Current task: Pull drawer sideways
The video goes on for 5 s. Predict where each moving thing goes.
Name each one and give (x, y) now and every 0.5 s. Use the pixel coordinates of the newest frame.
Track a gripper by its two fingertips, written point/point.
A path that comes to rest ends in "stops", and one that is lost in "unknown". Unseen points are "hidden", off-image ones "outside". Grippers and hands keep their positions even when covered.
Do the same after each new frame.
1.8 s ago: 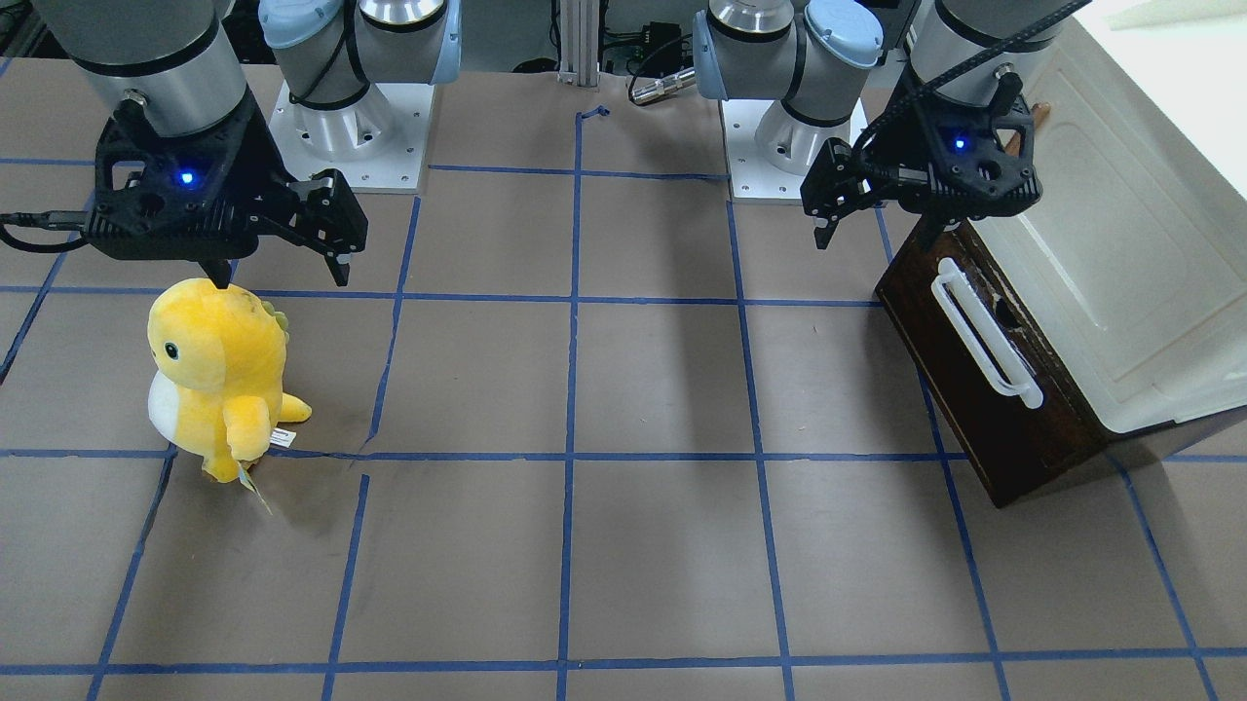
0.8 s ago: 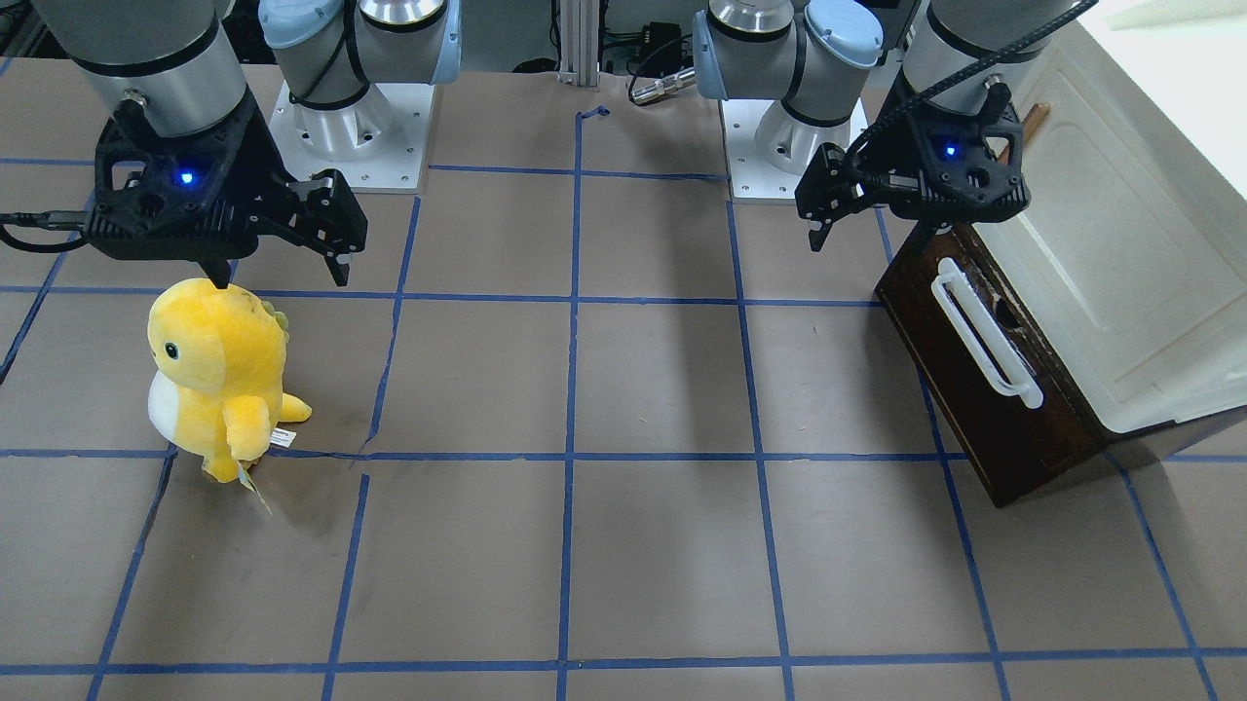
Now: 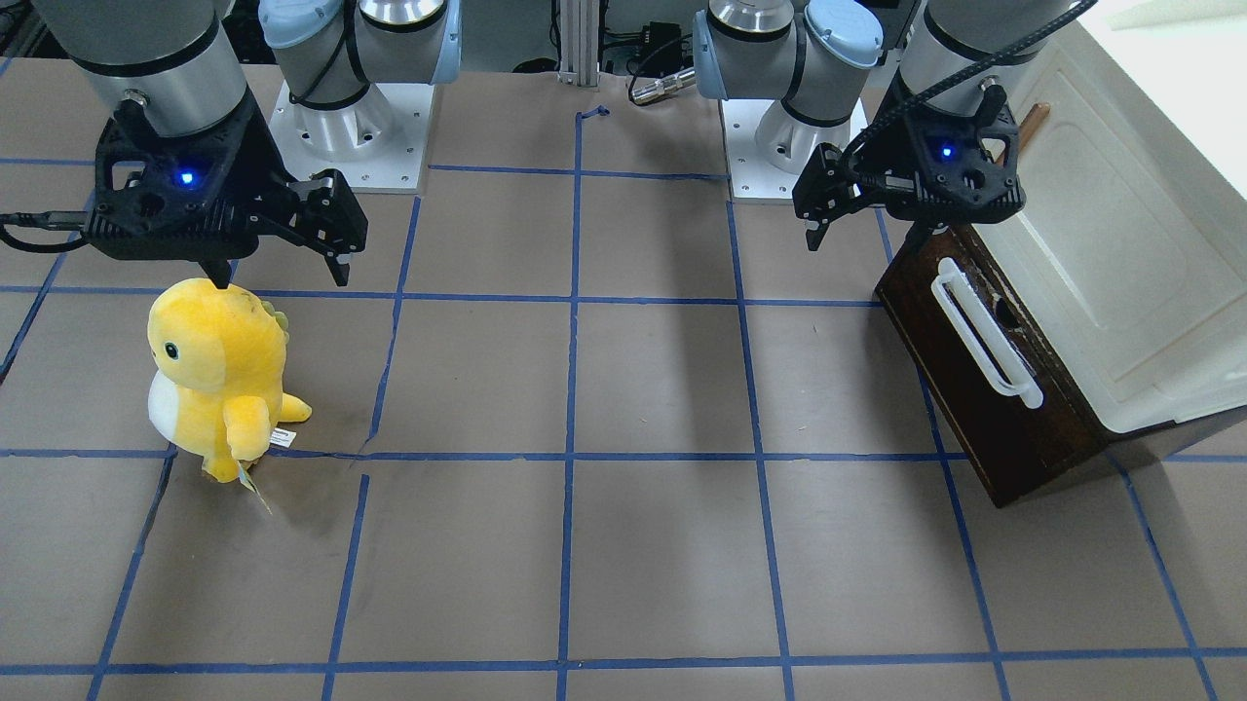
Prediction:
robot's left gripper: (905, 247)/(815, 245) (906, 248)/(816, 246) (911, 248)/(821, 247) (914, 259)/(824, 260) (942, 273)/(855, 291) (922, 329)/(845, 354) (948, 343)/(878, 378) (969, 349)/(902, 386) (988, 346)/(924, 382) (990, 345)/(934, 378) (990, 331)/(938, 366)

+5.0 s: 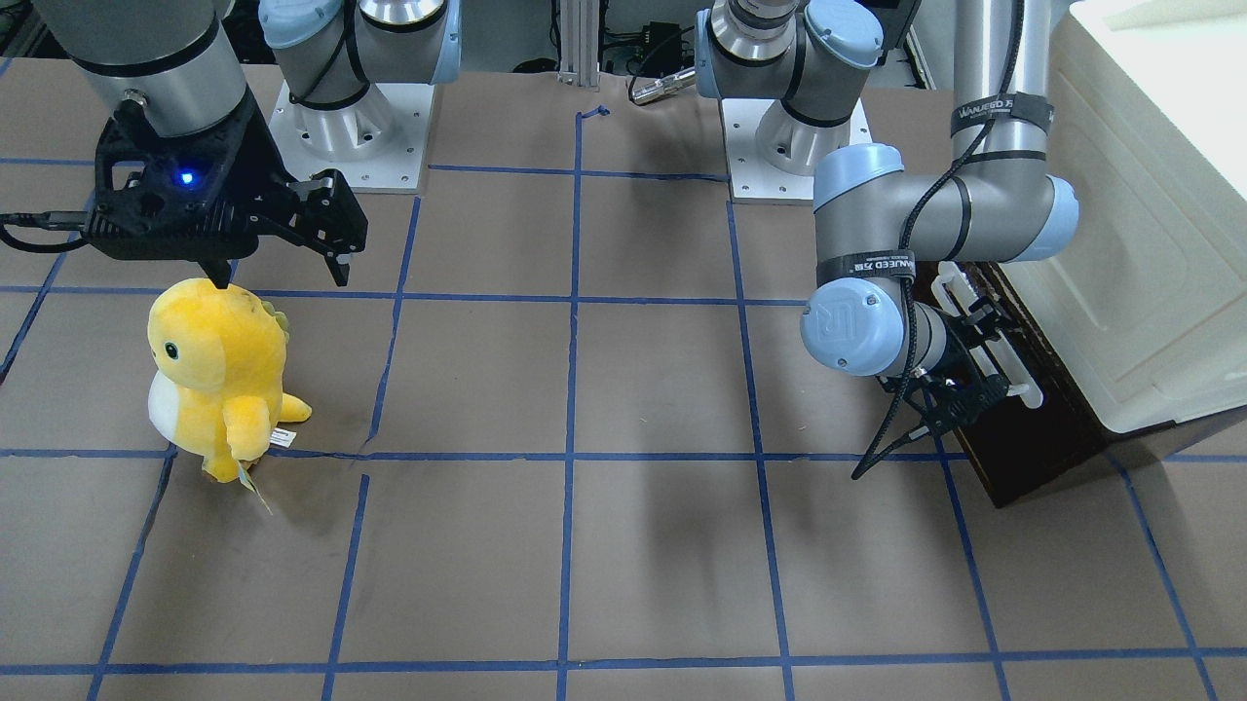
robot's left gripper: (990, 331)/(938, 366) (987, 330)/(937, 364) (980, 329)/(937, 359) (979, 324)/(939, 351) (977, 324)/(942, 348) (980, 321)/(946, 345) (974, 326)/(952, 341) (973, 328)/(962, 336) (975, 329)/(963, 337) (971, 328)/(959, 336) (960, 329)/(949, 337)

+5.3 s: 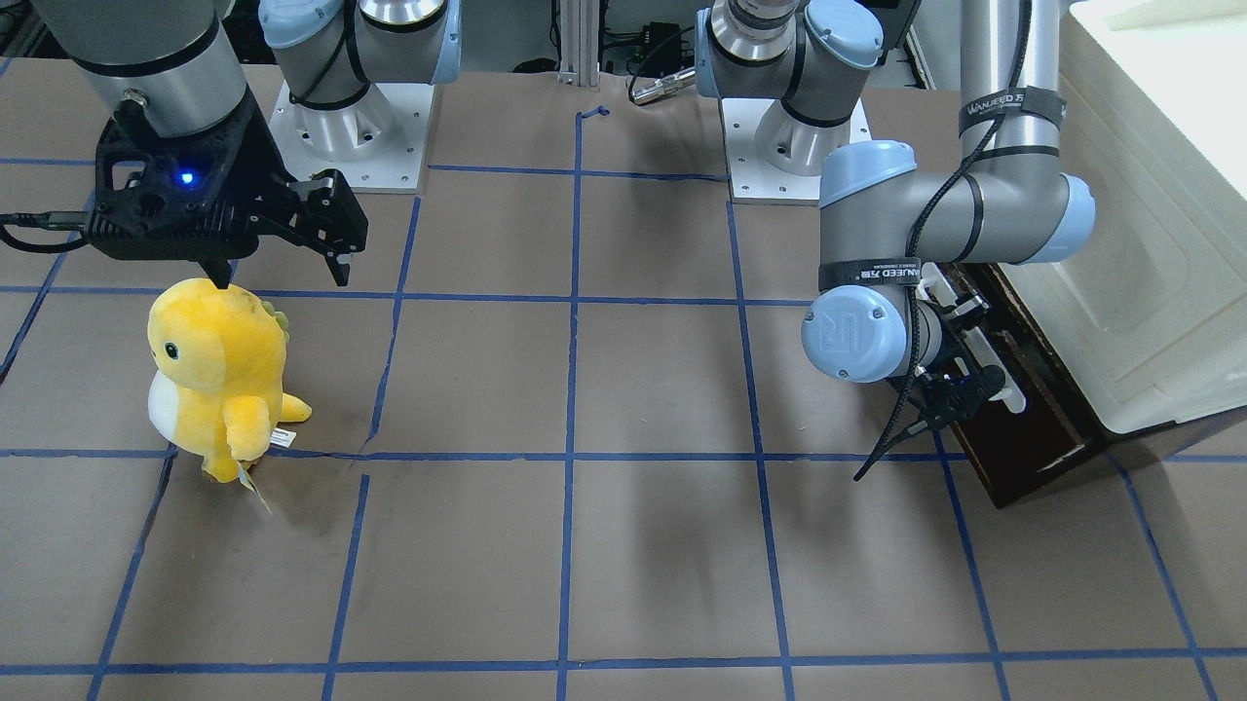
dark wooden drawer with white handle: (1089, 331) (1082, 333) (1074, 336) (1062, 340) (1050, 343) (1037, 347) (1025, 351) (1016, 354) (1006, 356) (1000, 359) (996, 360)
robot's left gripper: (957, 329)/(946, 338) (947, 330)/(936, 339) (940, 332)/(927, 342) (931, 332)/(918, 342) (915, 338)/(903, 348) (905, 341)/(893, 351) (892, 344)/(879, 354) (879, 347)/(866, 358) (871, 351)/(858, 361) (863, 351)/(849, 364) (859, 338)/(826, 368)

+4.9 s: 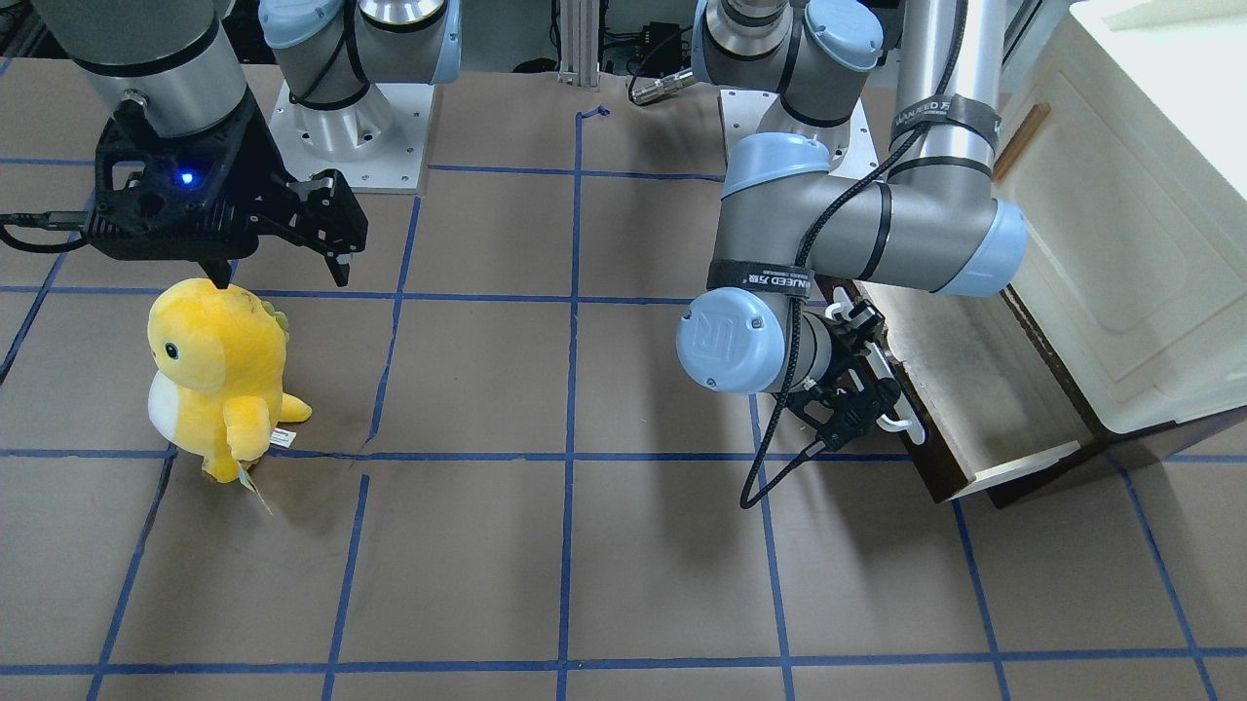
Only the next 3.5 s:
robot's left gripper: (863, 345)/(840, 366) (839, 304)/(777, 357) (835, 316)/(753, 351) (863, 305)/(774, 329) (905, 290)/(814, 306) (941, 288)/(847, 293) stops

